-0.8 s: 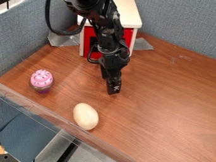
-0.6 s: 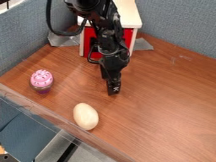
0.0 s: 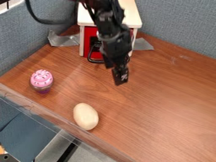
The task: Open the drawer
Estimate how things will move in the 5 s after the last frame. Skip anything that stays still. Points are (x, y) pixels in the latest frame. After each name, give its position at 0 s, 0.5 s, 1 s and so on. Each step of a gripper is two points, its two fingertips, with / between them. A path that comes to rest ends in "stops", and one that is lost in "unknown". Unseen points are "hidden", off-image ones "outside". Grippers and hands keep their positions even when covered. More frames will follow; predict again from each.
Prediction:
red drawer with black handle: (108, 43) (108, 43) (108, 43) (108, 43) (108, 43) (108, 43) (108, 43) (109, 47) (111, 51) (112, 55) (112, 58)
black robot gripper: (120, 84)/(109, 68) (122, 72)/(113, 57) (122, 68)/(114, 53) (118, 69)/(111, 54) (112, 71)/(106, 56) (106, 71)/(103, 59) (105, 71)/(103, 61) (106, 78)/(104, 68) (107, 87)/(105, 76) (108, 94)/(106, 82) (109, 99)/(107, 88)

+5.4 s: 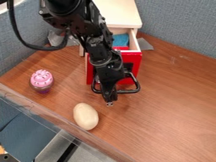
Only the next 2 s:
red drawer with black handle: (113, 60) (113, 61) (113, 62) (112, 64) (113, 65)
black robot gripper: (110, 102)/(108, 91) (109, 104)/(106, 92) (107, 106)/(105, 95) (106, 108)/(104, 96) (106, 108)/(104, 96)

